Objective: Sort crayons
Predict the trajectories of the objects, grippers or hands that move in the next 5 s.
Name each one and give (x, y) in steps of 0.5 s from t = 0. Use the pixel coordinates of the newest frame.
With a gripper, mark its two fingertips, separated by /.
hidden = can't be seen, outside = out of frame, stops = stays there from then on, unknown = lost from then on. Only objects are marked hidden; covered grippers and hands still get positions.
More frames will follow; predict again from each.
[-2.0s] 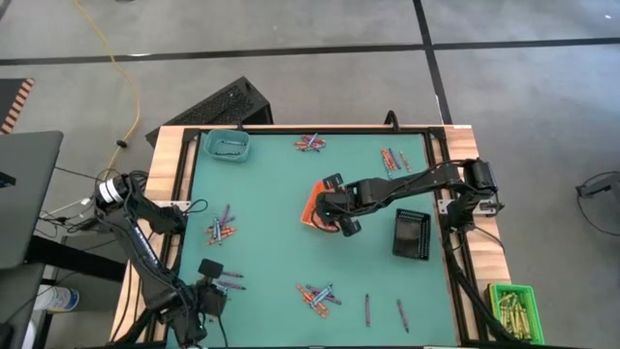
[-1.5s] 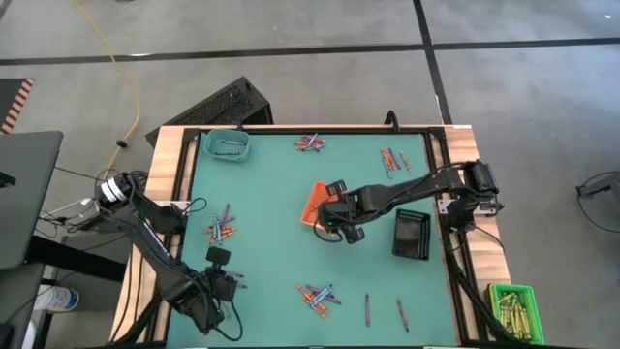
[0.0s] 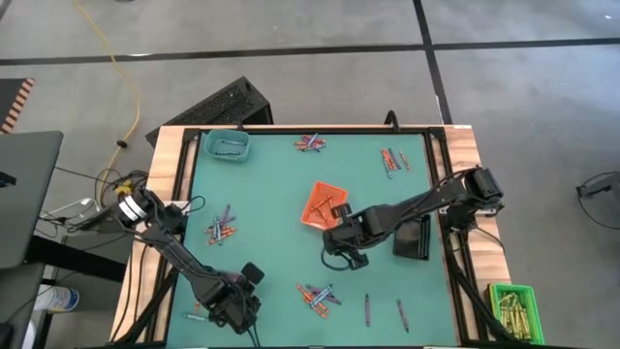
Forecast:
robot's left gripper: (249, 293)/(245, 298) (247, 307)/(247, 307) (263, 270)/(263, 270) (262, 203)/(262, 203) (243, 159)/(243, 160) (233, 146)/(233, 146) (231, 146)/(232, 146) (230, 142)/(230, 144) (228, 137)/(230, 146) (246, 142)/(249, 152) (276, 217)/(274, 228)
robot's right gripper: (339, 242)/(338, 238) (339, 241)/(338, 237) (342, 244)/(340, 240) (350, 255)/(349, 251) (353, 264)/(352, 260) (353, 266)/(353, 262) (353, 267)/(353, 263) (353, 268)/(352, 263) (353, 268)/(352, 263) (354, 271)/(353, 266) (355, 280)/(354, 275)

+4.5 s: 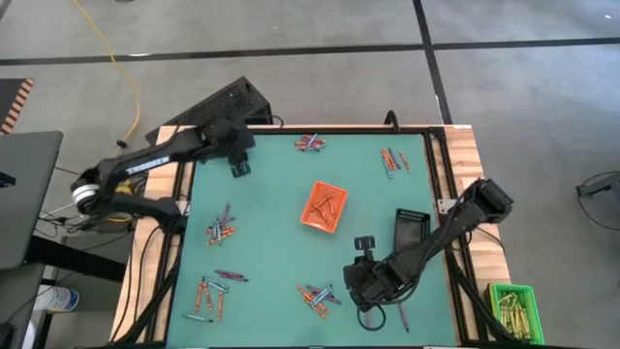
robot's left gripper: (246, 142)/(249, 152) (276, 217)/(274, 228) (288, 264)/(284, 275) (291, 274)/(287, 285) stops
robot's right gripper: (354, 271)/(353, 266) (355, 280)/(354, 275) (356, 284)/(355, 279) (356, 284)/(355, 279) (384, 300)/(384, 296) (404, 316)/(406, 312) (403, 316)/(404, 312) (407, 310)/(408, 306) (403, 312)/(406, 308) (401, 311)/(404, 308) (397, 315)/(399, 313)

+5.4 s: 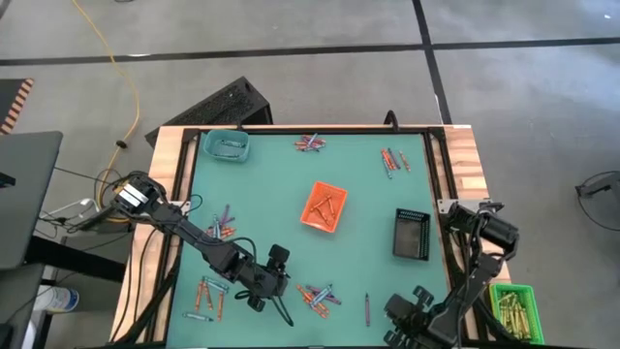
purple crayon: (367, 309) (367, 309) (367, 309) hidden hidden hidden hidden hidden hidden hidden (407, 236)
robot's right gripper: (396, 314)/(398, 311) (401, 318)/(408, 309) (370, 311)/(375, 302) (361, 313)/(367, 302) (365, 311)/(367, 308) (370, 296)/(370, 296) (377, 261)/(377, 261) (391, 235)/(391, 235) (411, 224)/(411, 224) (414, 226)/(419, 223) (404, 257)/(410, 248)

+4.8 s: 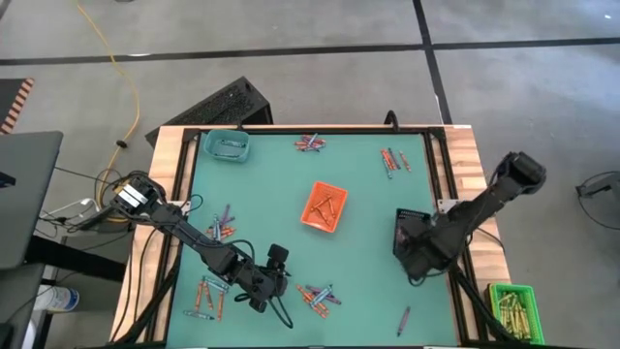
robot's left gripper: (291, 277)/(287, 287) (293, 273)/(289, 283) (297, 270)/(293, 280) (296, 270)/(293, 281) (296, 271)/(293, 282) (296, 271)/(292, 282) (296, 271)/(292, 281) (295, 271)/(291, 281) (283, 266)/(279, 276) (246, 261)/(243, 272) (238, 261)/(236, 272)
robot's right gripper: (410, 237)/(417, 230) (400, 303)/(399, 291) (407, 330)/(401, 319) (408, 325)/(407, 324) (397, 305)/(397, 305) (388, 263)/(388, 263) (400, 232)/(400, 232) (410, 226)/(410, 225) (407, 228)/(412, 226) (400, 228)/(407, 224) (386, 231)/(392, 226)

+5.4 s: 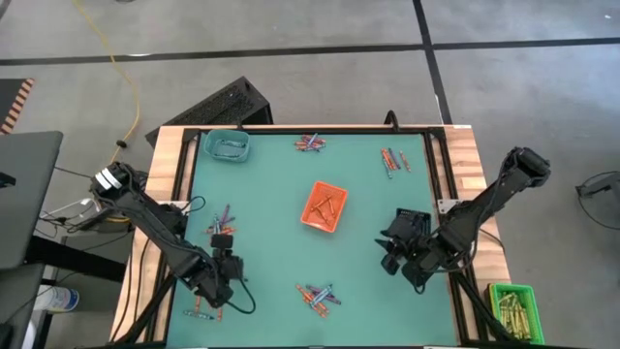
purple crayon: hidden hidden hidden hidden (229, 273) (233, 271) (243, 266) (283, 256) (303, 254) (305, 257) (306, 259)
robot's left gripper: (235, 262)/(233, 273) (236, 263)/(235, 274) (237, 262)/(236, 272) (235, 263)/(234, 274) (232, 260)/(232, 270) (232, 267)/(232, 267) (245, 264)/(245, 264) (292, 254)/(292, 254) (313, 251)/(313, 251) stops
robot's right gripper: (375, 240)/(380, 233) (374, 239)/(378, 232) (373, 240)/(377, 233) (373, 240)/(377, 232) (373, 239)/(377, 231) (373, 239)/(377, 231) (373, 239)/(377, 231) (375, 244)/(378, 236) (352, 264)/(354, 255) (330, 263)/(331, 253) (316, 265)/(316, 254)

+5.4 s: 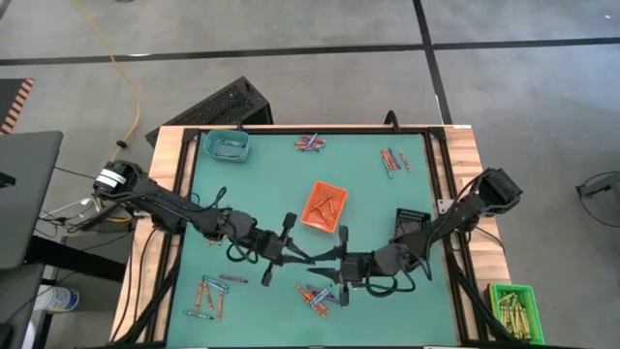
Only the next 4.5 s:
purple crayon: (306, 261) (307, 262) (352, 238) hidden hidden hidden hidden hidden hidden hidden
robot's left gripper: (312, 260)/(312, 260) (312, 259)/(312, 260) (308, 237)/(306, 250) (297, 249)/(293, 259) (284, 273)/(278, 283) (276, 284)/(269, 293) (271, 282)/(264, 290) (269, 282)/(263, 289) (272, 282)/(265, 290) (274, 276)/(268, 285)
robot's right gripper: (307, 268)/(307, 259) (309, 263)/(309, 262) (347, 234)/(347, 234) (396, 217)/(396, 217) (404, 220)/(405, 220) (397, 221)/(399, 221) (393, 218)/(398, 217) (394, 217)/(399, 216) (389, 216)/(394, 214) (377, 230)/(381, 226)

